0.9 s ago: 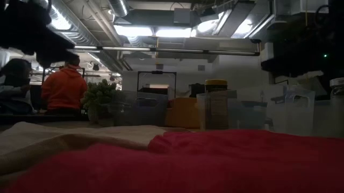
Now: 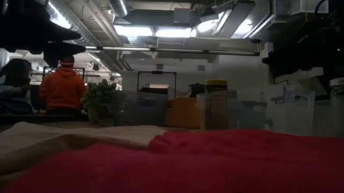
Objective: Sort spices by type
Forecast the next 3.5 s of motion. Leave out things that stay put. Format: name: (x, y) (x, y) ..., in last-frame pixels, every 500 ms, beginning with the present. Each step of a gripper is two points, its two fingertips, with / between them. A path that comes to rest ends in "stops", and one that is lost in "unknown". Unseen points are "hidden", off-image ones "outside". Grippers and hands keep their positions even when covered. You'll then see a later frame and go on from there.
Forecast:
robot's left gripper: (85, 50)/(81, 40) (82, 36)/(71, 26) (87, 36)/(76, 28) (90, 38)/(80, 30) (92, 49)/(83, 42) stops

